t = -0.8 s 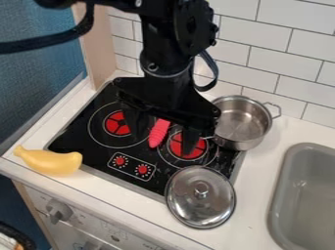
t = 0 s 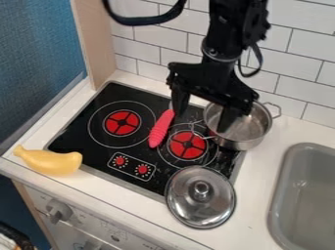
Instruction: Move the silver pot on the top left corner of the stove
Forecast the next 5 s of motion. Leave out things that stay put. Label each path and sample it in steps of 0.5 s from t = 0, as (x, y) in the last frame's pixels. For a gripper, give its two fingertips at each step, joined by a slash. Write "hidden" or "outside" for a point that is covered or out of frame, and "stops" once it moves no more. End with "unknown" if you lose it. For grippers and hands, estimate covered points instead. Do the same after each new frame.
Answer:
silver pot: (238, 123) (238, 123) (238, 123) (238, 121) (238, 111) (239, 101) (191, 99) (132, 94) (109, 100) (100, 104) (97, 106)
black robot gripper: (178, 116)/(220, 132) (187, 99)/(222, 113) (193, 108)/(222, 117) (198, 118)/(221, 124) (200, 108)/(216, 113) (203, 99)/(211, 102) (154, 98)/(161, 100) (95, 100)/(104, 101) (75, 108)/(83, 107) (65, 114)/(77, 112) (52, 112)/(77, 110)

